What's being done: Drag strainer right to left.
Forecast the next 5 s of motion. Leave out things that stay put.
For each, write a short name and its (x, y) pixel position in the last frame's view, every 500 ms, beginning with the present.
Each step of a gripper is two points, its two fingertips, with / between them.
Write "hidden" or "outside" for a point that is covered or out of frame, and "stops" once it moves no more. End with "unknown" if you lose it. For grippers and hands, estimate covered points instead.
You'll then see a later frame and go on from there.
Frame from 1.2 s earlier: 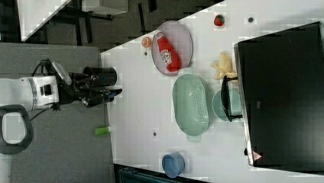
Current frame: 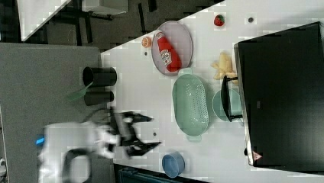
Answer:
green oval strainer: (190, 105) (190, 105) (189, 105) (187, 104) (184, 104) (176, 106) (167, 108) (158, 110) (150, 112) (142, 113) (135, 115)
black robot gripper: (153, 119)/(161, 143) (168, 104)/(175, 125) (178, 95)/(183, 115) (178, 95)/(183, 114) (179, 96)/(183, 114) (172, 96)/(175, 115) (164, 98)/(166, 115) (156, 99)/(157, 116) (148, 101)/(149, 117) (142, 103)/(143, 120) (136, 105)/(136, 122)

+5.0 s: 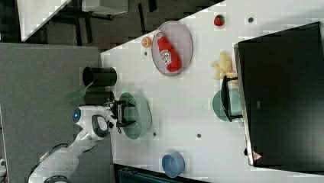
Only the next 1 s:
black robot gripper: (135, 106)/(136, 122) (132, 109)/(133, 125) (130, 111)/(131, 127)

